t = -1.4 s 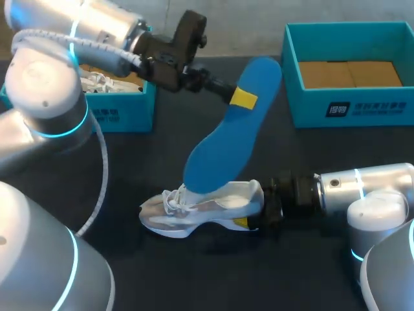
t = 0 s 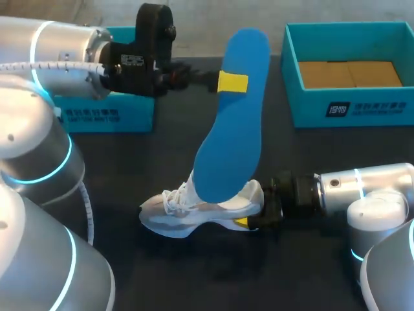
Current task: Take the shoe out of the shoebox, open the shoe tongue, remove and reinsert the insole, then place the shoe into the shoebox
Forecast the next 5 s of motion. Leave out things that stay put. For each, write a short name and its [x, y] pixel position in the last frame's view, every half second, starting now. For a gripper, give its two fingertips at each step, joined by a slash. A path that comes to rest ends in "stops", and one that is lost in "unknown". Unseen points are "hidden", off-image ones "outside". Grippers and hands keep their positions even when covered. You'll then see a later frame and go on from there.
blue and black insole: [233, 121] [217, 116] [202, 111] [193, 110] stops
robot's left gripper: [248, 83]/[247, 83] [227, 79]/[227, 79] [211, 68]/[211, 68] [204, 73]/[203, 73] stops
robot's right gripper: [234, 220]/[234, 195] [234, 220]/[234, 195] [234, 220]/[234, 195] [234, 220]/[234, 195] [235, 221]/[236, 192] [246, 223]/[247, 193] [258, 216]/[256, 185] [257, 212]/[256, 181] [252, 206]/[250, 174] [247, 206]/[246, 175] [247, 205]/[246, 174]

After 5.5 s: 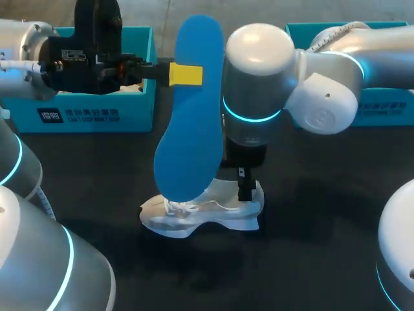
white sneaker: [202, 208] [202, 208] [202, 208] [202, 208] [202, 207] [204, 201] [206, 196] [219, 183] [225, 182] [226, 183] [228, 185]
robot's right gripper: [243, 199]/[241, 168] [237, 190]/[235, 160] [231, 190]/[228, 160] [227, 193]/[224, 165] [223, 193]/[220, 171] [222, 185]/[222, 183] [227, 181]/[227, 180] [233, 177]/[234, 176] [238, 176]/[239, 175] [238, 175]/[239, 174] [243, 194]/[244, 194]

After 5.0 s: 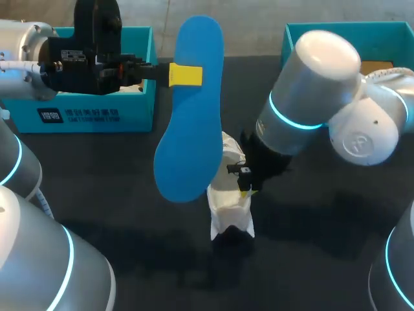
white sneaker: [228, 185] [223, 191] [220, 195] stops
robot's right gripper: [243, 194]/[244, 194] [236, 206]/[237, 206] [233, 207]/[235, 207] [232, 208]/[234, 208] [217, 200]/[243, 203] [219, 179]/[251, 185] [236, 156]/[264, 166] [239, 151]/[266, 164] [245, 126]/[263, 145] [262, 113]/[270, 137] [266, 108]/[273, 134]

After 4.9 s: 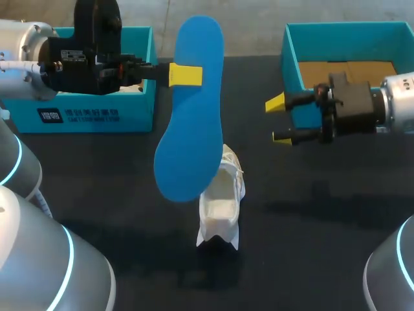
blue and black insole: [191, 113] [188, 87] [186, 83] [184, 78] [184, 83] [195, 101] [199, 116] [198, 129] [200, 136] [208, 133] [213, 132]
robot's left gripper: [203, 75]/[202, 75] [191, 54]/[190, 55] [185, 57]/[184, 59] [186, 67]/[185, 70] [187, 76]/[187, 79] [199, 111]/[199, 113] [201, 139]/[201, 140] [203, 151]/[203, 152] [204, 163]/[204, 164] [212, 154]/[212, 154] [219, 151]/[219, 151]
robot's right gripper: [266, 109]/[273, 136] [266, 106]/[272, 132] [266, 106]/[272, 133] [266, 106]/[272, 132] [266, 106]/[272, 132] [266, 106]/[272, 132] [266, 106]/[272, 132] [266, 106]/[272, 132] [266, 106]/[272, 132] [261, 110]/[265, 135] [246, 108]/[252, 132]

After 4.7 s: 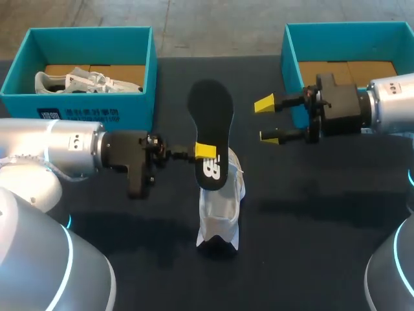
blue and black insole: [211, 132] [215, 132] [219, 131] [220, 131] [221, 131] [221, 131] [221, 129] [221, 128] [221, 128] [224, 133] [221, 139]
robot's left gripper: [216, 153]/[216, 154] [220, 150]/[220, 150] [225, 150]/[225, 151] [227, 149]/[227, 150] [227, 149]/[227, 149] [227, 149]/[227, 149] [227, 149]/[227, 149] [227, 149]/[227, 150] [227, 147]/[226, 152] [212, 138]/[208, 156] [184, 123]/[175, 145]
robot's right gripper: [254, 110]/[259, 135] [245, 108]/[250, 132] [238, 112]/[244, 135] [228, 110]/[234, 133] [224, 115]/[228, 129] [219, 121]/[222, 130] [219, 124]/[221, 131] [221, 127]/[222, 129] [221, 128]/[221, 129] [225, 133]/[225, 134] [224, 141]/[225, 142]

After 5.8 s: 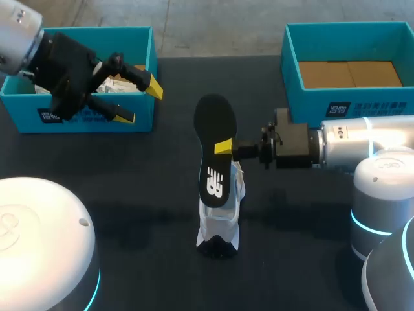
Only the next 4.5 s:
blue and black insole: [215, 148] [213, 152] [211, 160] stops
robot's left gripper: [160, 95]/[134, 117] [161, 96]/[131, 118] [171, 83]/[135, 102] [194, 76]/[155, 90] [210, 82]/[167, 87] [225, 89]/[181, 90] [223, 84]/[180, 92] [195, 96]/[155, 111] [183, 95]/[152, 117] [164, 101]/[144, 127]
robot's right gripper: [215, 151]/[215, 152] [214, 154]/[214, 155] [212, 164]/[212, 165] stops

